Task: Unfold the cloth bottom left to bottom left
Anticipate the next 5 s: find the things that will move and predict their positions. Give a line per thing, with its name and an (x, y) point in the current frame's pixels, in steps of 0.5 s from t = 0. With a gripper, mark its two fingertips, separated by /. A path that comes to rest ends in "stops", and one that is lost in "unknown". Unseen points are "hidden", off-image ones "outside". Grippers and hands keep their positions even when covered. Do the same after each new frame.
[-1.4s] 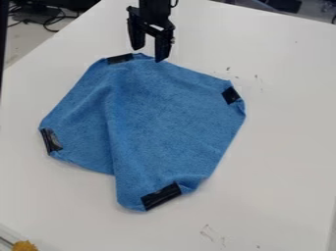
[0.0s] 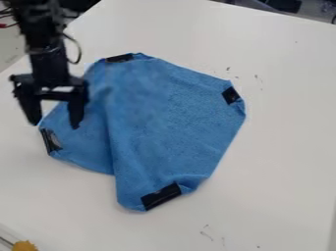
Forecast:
blue cloth with black tape: (145, 127) (145, 127) (144, 127) (144, 128) (138, 130) (127, 131) (119, 132) (111, 132) (107, 133) stops
black robot gripper: (35, 125)/(75, 128) (34, 129)/(64, 132) (34, 133)/(52, 136) (38, 133)/(48, 135) (32, 128)/(37, 129) (17, 121)/(26, 124) (10, 115)/(25, 121) (4, 110)/(24, 117) (9, 105)/(33, 113) (31, 100)/(56, 109) (53, 95)/(80, 104)

